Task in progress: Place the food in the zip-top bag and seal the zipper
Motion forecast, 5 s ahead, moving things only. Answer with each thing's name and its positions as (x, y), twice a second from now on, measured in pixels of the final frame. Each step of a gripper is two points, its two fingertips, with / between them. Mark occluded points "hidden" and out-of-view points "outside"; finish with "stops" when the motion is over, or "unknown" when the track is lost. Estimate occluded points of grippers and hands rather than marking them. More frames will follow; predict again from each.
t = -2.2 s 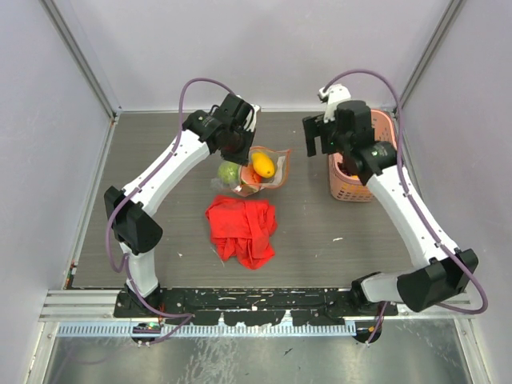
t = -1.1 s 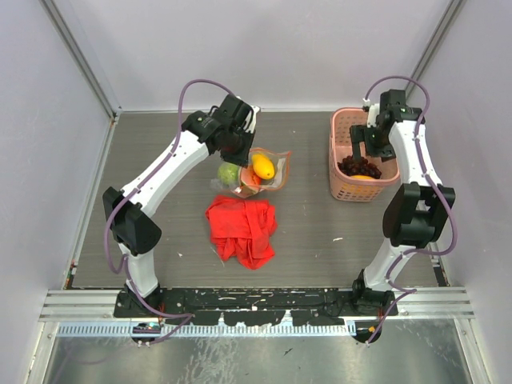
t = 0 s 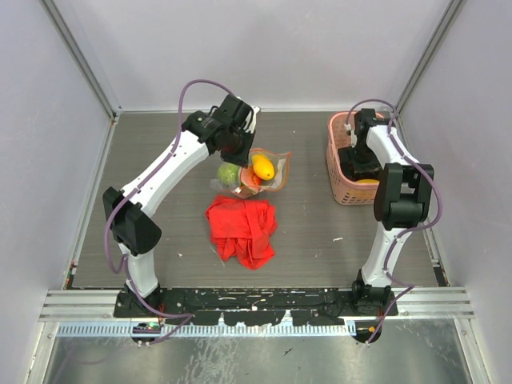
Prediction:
pink plastic basket: (360, 158) (360, 158) (360, 158) (362, 159) (365, 160) (366, 161) (366, 163) (366, 167) (366, 166) stops
robot's right gripper: (351, 183)/(376, 179) (356, 173)/(383, 171) (348, 184)/(376, 180) (363, 185)/(391, 178) (365, 170)/(395, 171) (361, 169)/(387, 181) (367, 175)/(387, 192) (363, 186)/(380, 202) (359, 181)/(369, 195) (356, 173)/(373, 190) (356, 181)/(374, 197)

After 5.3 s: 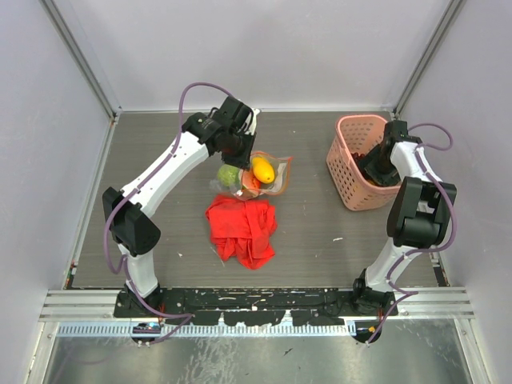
orange-yellow mango: (371, 184) (365, 187) (359, 189) (355, 191) (354, 192) (354, 192) (361, 176) (359, 158) (319, 154) (292, 154) (274, 158)
dark red grape bunch: (366, 169) (361, 168) (356, 168) (354, 169) (355, 170) (357, 172) (362, 176) stops
dark red grape bunch: (358, 163) (353, 163) (347, 163) (344, 164) (345, 165) stops
robot's left gripper: (248, 168)/(249, 169) (248, 168)/(249, 169) (248, 168)/(249, 169) (248, 168)/(249, 168) (248, 168)/(249, 169) (248, 168)/(249, 169) (248, 168)/(249, 168) (248, 168)/(249, 168) (249, 167)/(250, 168) (255, 169)/(256, 169) (259, 168)/(260, 168)
robot's right gripper: (358, 179)/(375, 194) (356, 179)/(364, 185) (352, 176)/(367, 186) (342, 186)/(363, 197) (341, 195)/(359, 205) (345, 192)/(362, 203) (354, 170)/(373, 180) (352, 147)/(373, 154) (306, 151)/(326, 152) (276, 160)/(294, 159) (262, 166)/(278, 168)

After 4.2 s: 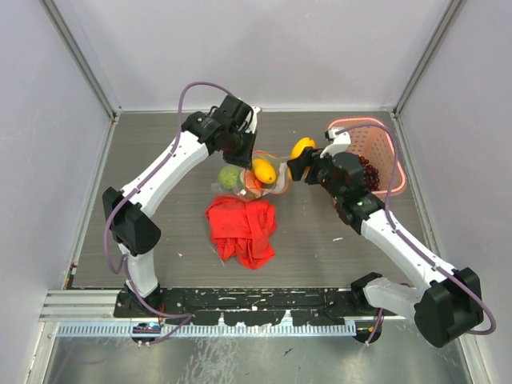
clear zip-top bag: (254, 175) (253, 174) (252, 174) (251, 175) (251, 175) (251, 175) (252, 175) (257, 169) (266, 160) (267, 160) (249, 163)
orange-yellow mango: (302, 152) (285, 156) (271, 161) (262, 174) (255, 185) (258, 183) (258, 181) (256, 178) (254, 175) (255, 175) (236, 173)
yellow lemon-like fruit: (264, 171) (264, 172) (264, 173) (263, 171) (265, 168) (266, 169) (266, 169) (268, 164) (272, 156) (266, 155) (242, 155)
round green fruit: (230, 178) (232, 179) (232, 179) (231, 177) (230, 175) (230, 174) (230, 173) (244, 176) (267, 180) (264, 177) (233, 174)
watermelon slice: (252, 181) (253, 181) (253, 181) (251, 181) (251, 180) (251, 179) (252, 179) (260, 176) (273, 173) (273, 171) (255, 171)
robot's left gripper: (250, 168)/(251, 168) (257, 169)/(258, 169) (260, 168)/(260, 168) (259, 168)/(260, 168) (257, 170)/(258, 170) (256, 169)/(257, 169) (255, 169)/(256, 169) (248, 157)/(249, 157) (243, 153)/(244, 153) (244, 153)/(245, 153) (230, 147)/(231, 147)
robot's right gripper: (289, 161)/(308, 161) (268, 162)/(285, 163) (259, 168)/(273, 171) (251, 176)/(266, 178) (250, 177)/(269, 178) (268, 169)/(288, 171) (282, 180)/(293, 182) (281, 148)/(281, 148) (293, 152)/(293, 152) (299, 150)/(299, 150) (283, 155)/(284, 156)

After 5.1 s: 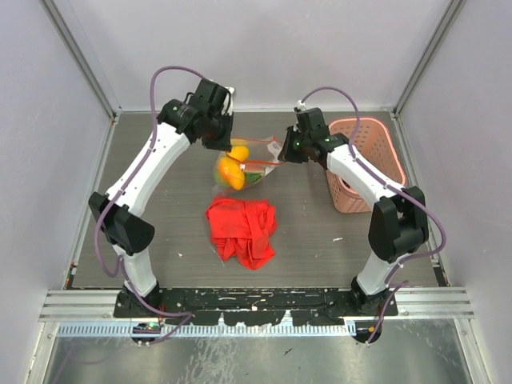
dark red grape bunch: hidden hidden (362, 174) (362, 174) (364, 174) (365, 174) (368, 166) (371, 158) (367, 143) (330, 131) (289, 139)
robot's left gripper: (229, 149)/(229, 149) (231, 156)/(231, 157) (229, 159)/(230, 160) (229, 160)/(230, 160) (230, 160)/(231, 160) (230, 160)/(231, 160) (230, 160)/(231, 160) (230, 160)/(231, 160) (233, 161)/(234, 161) (237, 163)/(238, 163) (239, 164)/(240, 164)
robot's right gripper: (281, 157)/(281, 157) (276, 158)/(285, 160) (301, 136)/(323, 139) (354, 146)/(377, 153) (359, 156)/(375, 160) (357, 162)/(371, 167) (365, 163)/(365, 163) (374, 146)/(374, 146) (375, 128)/(375, 128) (329, 115)/(329, 115) (283, 121)/(283, 121)

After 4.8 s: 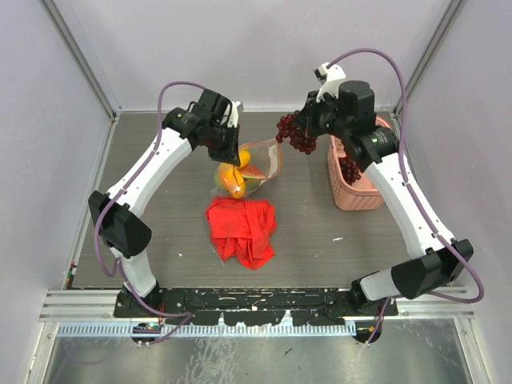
dark red grape bunch: (297, 133) (276, 150) (259, 165) (258, 167) stops
watermelon slice: (252, 176) (253, 178) (255, 180) (255, 182) stops
robot's right gripper: (295, 118)/(295, 118) (265, 134)/(265, 133) (259, 157)/(259, 157) (255, 158)/(255, 157) (252, 151)/(263, 146) (259, 154)/(276, 149) (274, 161)/(289, 158) (280, 159)/(281, 159) (283, 150)/(283, 150) (287, 146)/(298, 145) (331, 137)/(351, 139)

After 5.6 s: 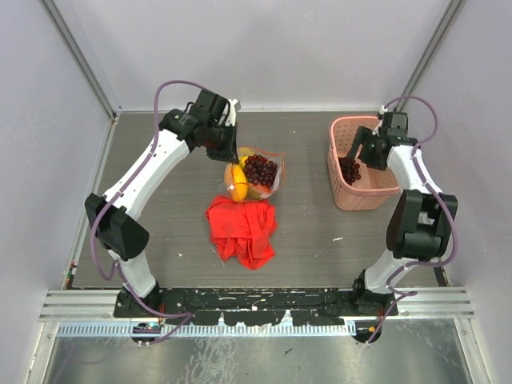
dark red grape bunch: (349, 169) (349, 169) (350, 169) (356, 164) (350, 148) (297, 143) (280, 159) (263, 174) (255, 183) stops
watermelon slice: (258, 186) (258, 186) (258, 186) (258, 186) (258, 186) (258, 186) (255, 188) (253, 190) (250, 193) stops
robot's right gripper: (346, 158)/(366, 165) (339, 167)/(355, 174) (348, 169)/(350, 170) (362, 158)/(365, 159) (355, 136)/(358, 137) (300, 133)/(304, 133) (269, 150)/(272, 148) (263, 165)/(266, 163) (251, 174)/(257, 171) (247, 160)/(266, 149) (259, 166)/(285, 155)

